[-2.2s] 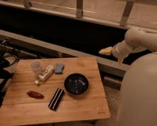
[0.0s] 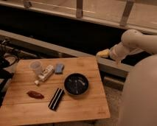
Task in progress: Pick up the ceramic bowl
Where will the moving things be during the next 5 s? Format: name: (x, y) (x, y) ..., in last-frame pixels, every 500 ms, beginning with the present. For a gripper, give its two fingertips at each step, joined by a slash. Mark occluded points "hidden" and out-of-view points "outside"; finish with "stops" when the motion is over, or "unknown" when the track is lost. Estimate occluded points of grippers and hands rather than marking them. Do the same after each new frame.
robot's right gripper: (98, 58)/(115, 66) (93, 62)/(111, 68) (89, 64)/(107, 69) (86, 66)/(104, 71) (84, 68)/(101, 72) (82, 69)/(100, 73) (80, 71)/(98, 73) (78, 73)/(96, 75) (76, 75)/(94, 76) (76, 76)/(93, 77) (75, 77)/(92, 78)

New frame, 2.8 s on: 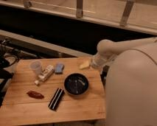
robot's right gripper: (81, 71)/(98, 73) (79, 72)/(97, 74) (77, 74)/(95, 75) (76, 75)/(93, 76) (75, 77)/(92, 77) (74, 78)/(91, 78) (73, 78)/(90, 79) (72, 79)/(88, 79) (74, 80)/(84, 80) (79, 81)/(81, 81) (82, 77)/(83, 77)

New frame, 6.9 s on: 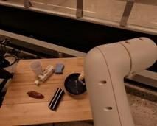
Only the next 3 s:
black ceramic bowl: (76, 85) (76, 85) (75, 84) (73, 82) (73, 79) (72, 79) (71, 79)
robot's right gripper: (79, 81)/(93, 80) (81, 83)/(91, 83) (83, 83)/(87, 83) (83, 79)/(84, 79) (83, 77)/(84, 77) (82, 76)/(83, 76) (81, 75)/(82, 75)

